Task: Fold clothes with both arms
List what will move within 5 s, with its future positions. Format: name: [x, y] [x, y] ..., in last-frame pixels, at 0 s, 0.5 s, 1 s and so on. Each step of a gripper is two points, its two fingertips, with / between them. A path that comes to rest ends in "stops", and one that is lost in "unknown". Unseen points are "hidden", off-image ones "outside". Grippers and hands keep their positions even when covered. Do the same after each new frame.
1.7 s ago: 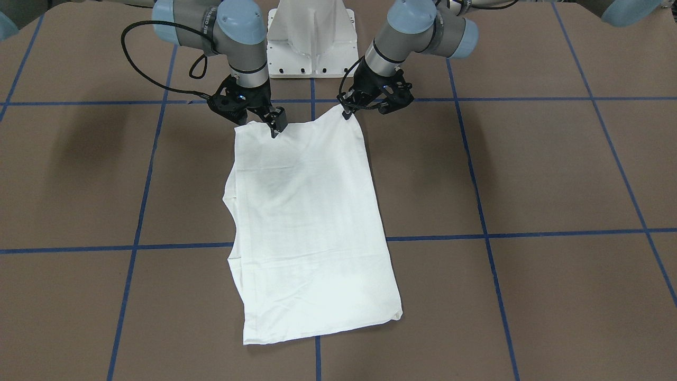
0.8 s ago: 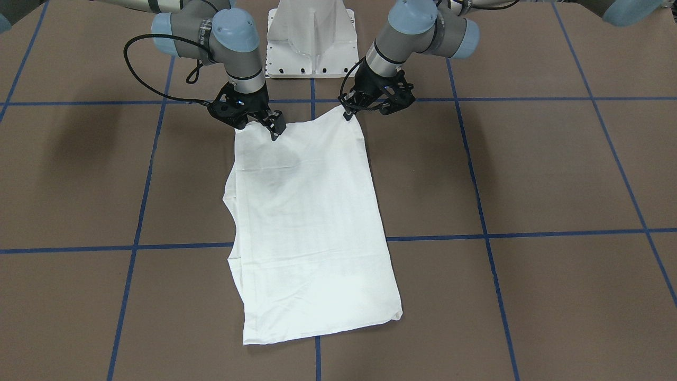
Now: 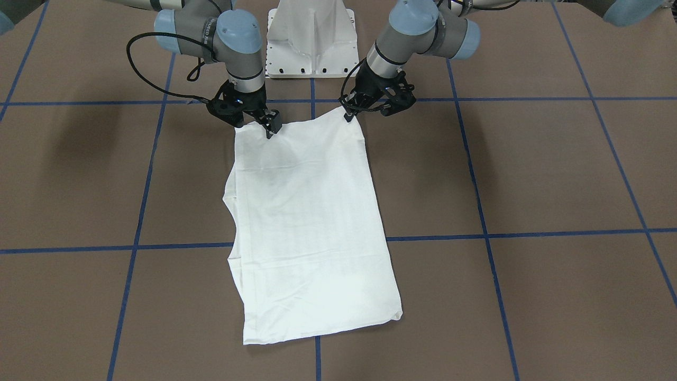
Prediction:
white garment: [309, 234] [309, 234] [309, 234] [309, 234] [309, 231] [307, 208] [305, 185] [305, 174] [305, 169] [305, 167] [306, 176]
robot's left gripper: [347, 120]/[347, 120] [348, 121]/[347, 121] [349, 122]/[348, 122] [350, 123]/[349, 123] [349, 123]/[349, 123] [348, 118]/[347, 118] [343, 91]/[342, 91] [351, 49]/[350, 49] [351, 64]/[350, 64] [365, 104]/[364, 104] [368, 141]/[367, 141]
robot's right gripper: [269, 136]/[241, 122] [268, 135]/[245, 124] [267, 135]/[246, 125] [267, 136]/[249, 126] [260, 132]/[257, 131] [260, 125]/[258, 124] [264, 97]/[262, 96] [256, 51]/[254, 50] [260, 65]/[258, 65] [249, 102]/[247, 101] [249, 150]/[247, 149]

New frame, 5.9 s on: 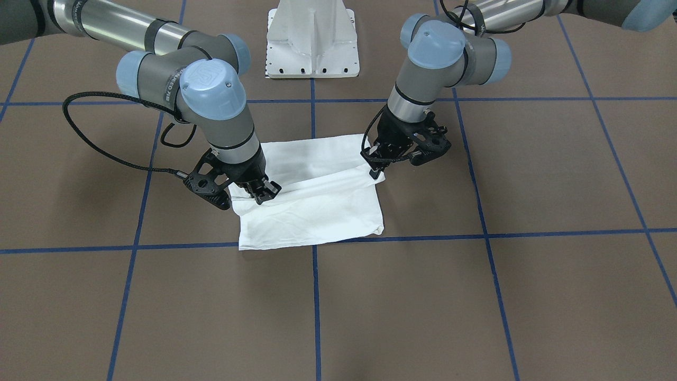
robot's left gripper: [374, 176]/[373, 177] [372, 191]/[371, 191] [372, 195]/[371, 196] [397, 202]/[376, 214] [424, 209]/[393, 224] [501, 226]/[463, 236] [613, 234]/[568, 235] outside outside outside outside
robot's right gripper: [261, 201]/[258, 199] [261, 204]/[259, 202] [262, 204]/[260, 202] [269, 213]/[242, 196] [256, 219]/[222, 200] [161, 245]/[119, 232] outside outside outside outside outside

